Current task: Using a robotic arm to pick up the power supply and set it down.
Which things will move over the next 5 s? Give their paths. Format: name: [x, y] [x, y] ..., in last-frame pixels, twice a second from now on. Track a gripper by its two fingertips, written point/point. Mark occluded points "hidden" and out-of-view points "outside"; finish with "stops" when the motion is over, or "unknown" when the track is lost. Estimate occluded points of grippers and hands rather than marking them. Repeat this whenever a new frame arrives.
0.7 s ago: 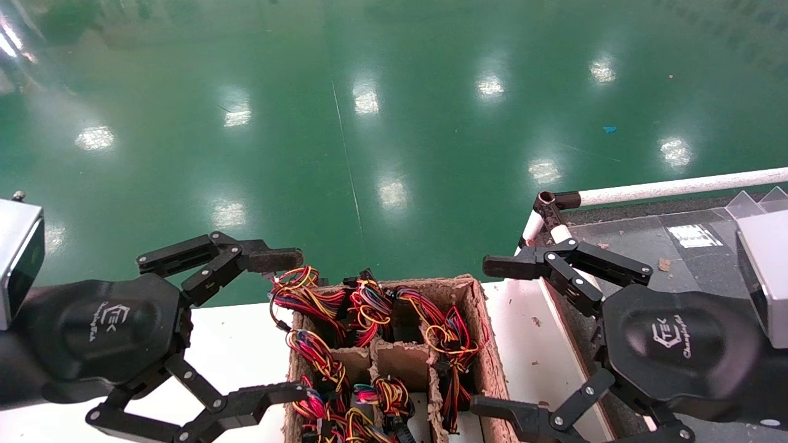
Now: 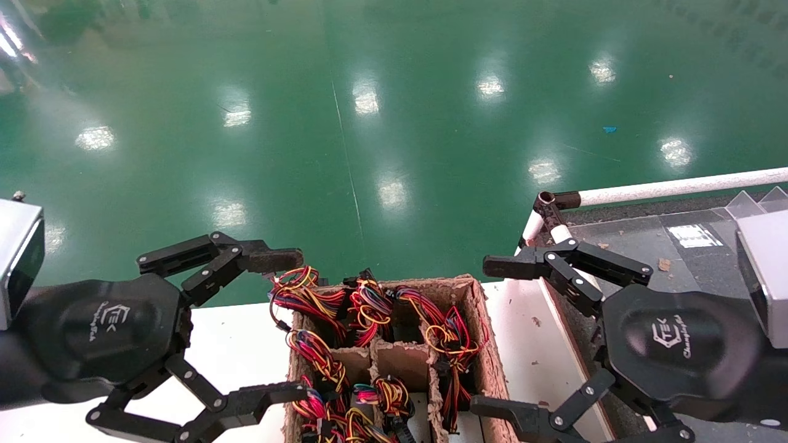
robot's left gripper: [244, 397]/[248, 280] [250, 388]/[252, 284] [263, 363]/[264, 301] [269, 340]/[269, 320] [270, 333]/[270, 326] [269, 343]/[269, 317] [261, 369]/[261, 296] [248, 391]/[251, 283] [244, 397]/[247, 279] stops
robot's right gripper: [454, 350]/[466, 252] [454, 350]/[466, 252] [454, 350]/[466, 252] [454, 350]/[466, 252] [454, 349]/[466, 252] [446, 330]/[462, 247] [442, 339]/[456, 274] [439, 342]/[447, 285] [426, 326]/[430, 282] [426, 323]/[427, 301] [426, 316]/[426, 308]

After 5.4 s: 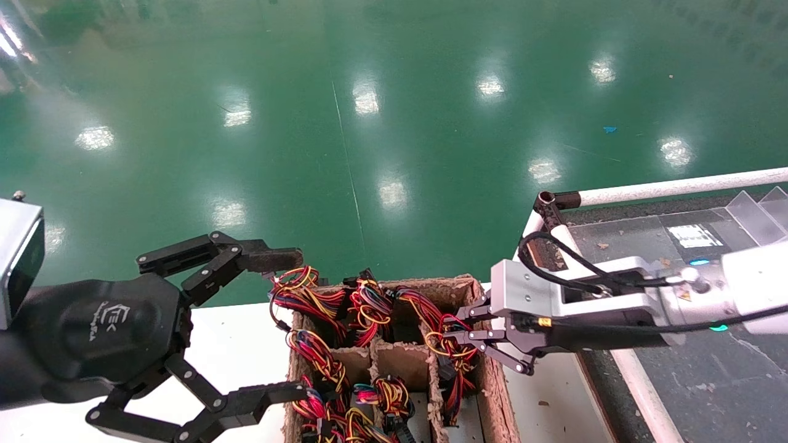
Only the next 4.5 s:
grey power supply with coloured cables: [459, 406] [460, 380] [470, 322] [504, 237] [596, 196] [654, 207] [644, 209] [622, 203] [605, 198] [598, 200]
robot's right gripper: [422, 311]/[423, 304] [415, 275]/[416, 267] [433, 183]/[434, 173] [524, 52]/[529, 38] [660, 7]/outside [722, 50]/[730, 39] [695, 68]/[702, 59] [650, 60]/[656, 52] [623, 67]/[628, 59] [600, 84]/[611, 68]

